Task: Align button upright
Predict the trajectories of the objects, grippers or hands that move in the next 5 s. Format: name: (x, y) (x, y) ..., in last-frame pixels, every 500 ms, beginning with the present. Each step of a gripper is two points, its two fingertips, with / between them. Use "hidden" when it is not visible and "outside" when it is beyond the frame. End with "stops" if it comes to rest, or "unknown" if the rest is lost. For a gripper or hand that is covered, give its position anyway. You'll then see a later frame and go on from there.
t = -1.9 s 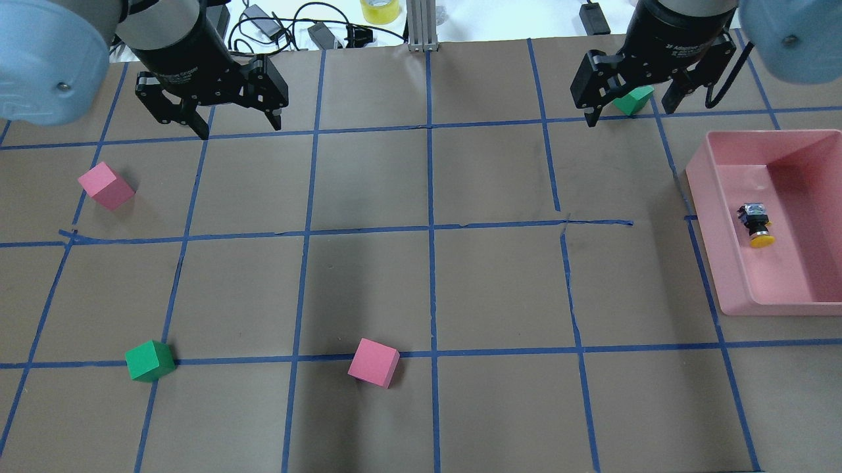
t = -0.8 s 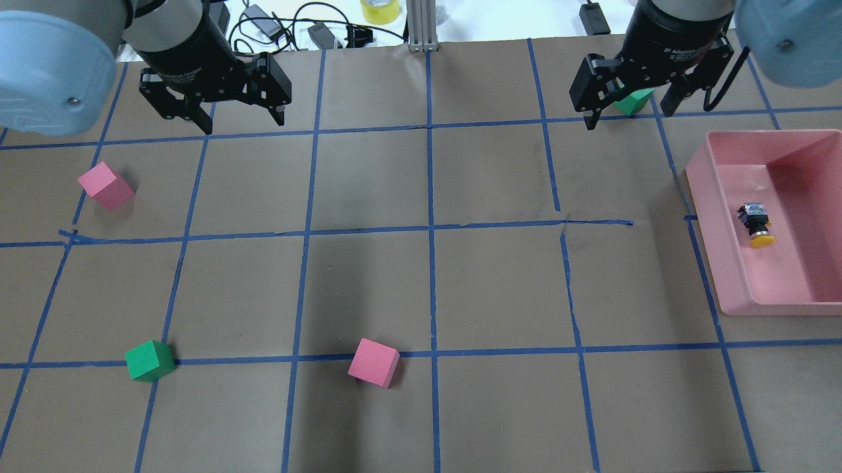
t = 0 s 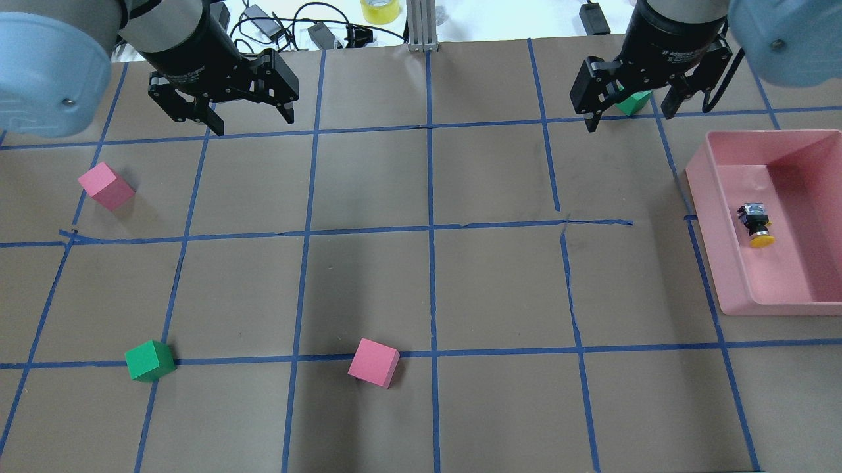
black push button with yellow cap: (755, 225) (755, 225) (755, 225) (755, 225) (755, 225) (755, 225) (755, 225) (756, 225) (759, 225) (763, 226) (779, 212)
robot's left gripper: (225, 130)/(289, 118) (219, 129)/(285, 117) (216, 135)/(283, 124) (216, 142)/(282, 133) (215, 142)/(281, 133) (214, 142)/(280, 133) (214, 142)/(280, 133) (211, 139)/(278, 130) (203, 139)/(270, 132) stops
robot's right gripper: (592, 125)/(662, 114) (594, 124)/(665, 112) (650, 119)/(720, 112) (734, 126)/(798, 120) (765, 151)/(824, 146) (759, 185)/(814, 182) (747, 212)/(799, 212) (747, 230)/(798, 230) (748, 237)/(799, 238) (755, 244)/(783, 244) (774, 228)/(797, 228)

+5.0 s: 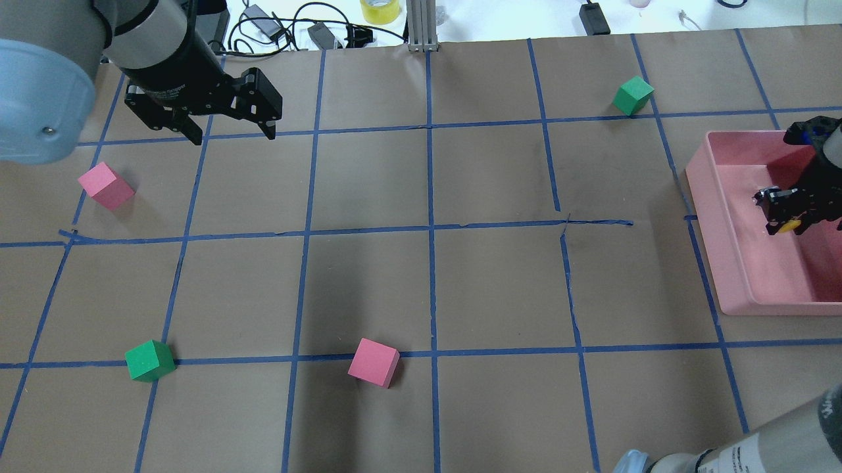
black push button with yellow cap: (779, 213) (787, 189) (719, 138) (612, 135) (497, 147) (426, 161) (417, 174) stops
robot's left gripper: (203, 140)/(270, 133) (202, 139)/(269, 133) (202, 139)/(269, 133) (201, 139)/(269, 133) (202, 139)/(269, 133) (201, 139)/(269, 133) (202, 139)/(269, 133) (203, 140)/(270, 134) (205, 140)/(271, 135) (219, 148)/(283, 142) (269, 150)/(326, 145)
robot's right gripper: (773, 229)/(796, 229) (781, 208)/(805, 208) (722, 151)/(748, 151) (575, 147)/(598, 149) (470, 164)/(490, 168) (413, 175)/(431, 180) (408, 189)/(426, 194) (407, 195)/(433, 202) (407, 182)/(454, 190) (471, 167)/(526, 173) (523, 162)/(585, 161)

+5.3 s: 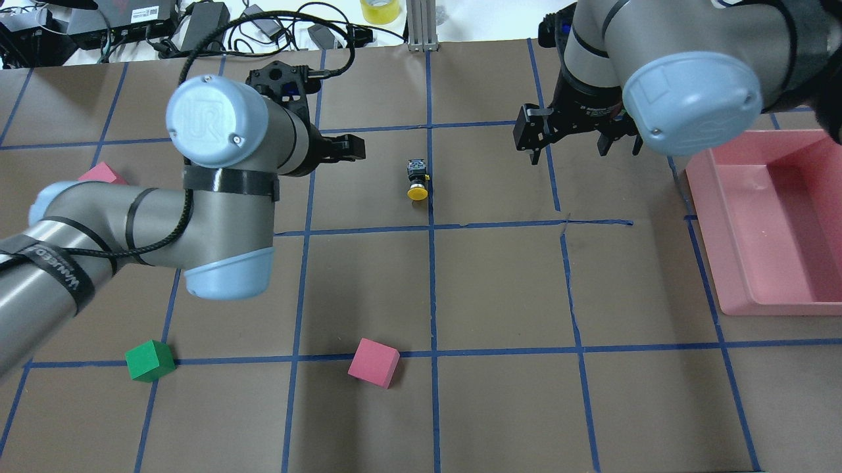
black push button with yellow cap: (417, 180) (417, 180) (417, 180) (417, 180) (417, 180) hidden hidden hidden (409, 152) (413, 161) (426, 182)
robot's left gripper: (295, 159)/(350, 154) (341, 185)/(389, 181) (369, 189)/(413, 185) (388, 185)/(431, 181) (401, 183)/(443, 181) (402, 183)/(442, 182) (400, 189)/(438, 188) (409, 184)/(427, 183) (396, 164)/(415, 162) (406, 166)/(423, 155) (430, 195)/(442, 177)
robot's right gripper: (536, 158)/(599, 151) (568, 148)/(633, 139) (574, 131)/(642, 122) (583, 144)/(654, 135) (587, 152)/(659, 143) (587, 155)/(660, 145) (588, 156)/(661, 147) (595, 158)/(669, 147) (596, 154)/(669, 144) (592, 150)/(666, 140) (589, 149)/(662, 139)

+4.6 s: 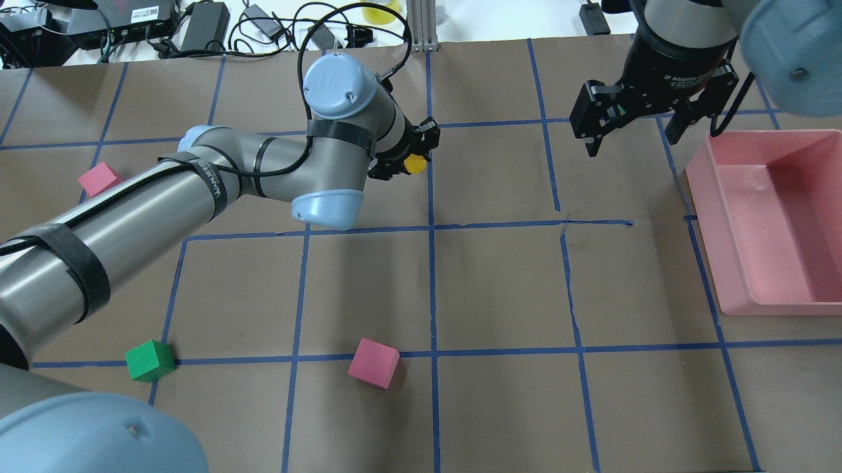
black push button with yellow cap: (413, 162) (429, 185) (432, 198) (435, 209) (435, 216) stops
robot's left gripper: (409, 170)/(426, 158) (432, 197)/(443, 179) (438, 209)/(447, 191) (439, 218)/(449, 200) (436, 225)/(447, 208) (432, 227)/(444, 207) (411, 201)/(436, 160) (374, 149)/(402, 103) (327, 156)/(371, 112) (246, 170)/(310, 153) (193, 140)/(260, 149)
robot's right gripper: (592, 150)/(666, 139) (588, 149)/(661, 139) (578, 151)/(650, 143) (577, 153)/(648, 145) (575, 154)/(646, 146) (576, 155)/(648, 147) stops

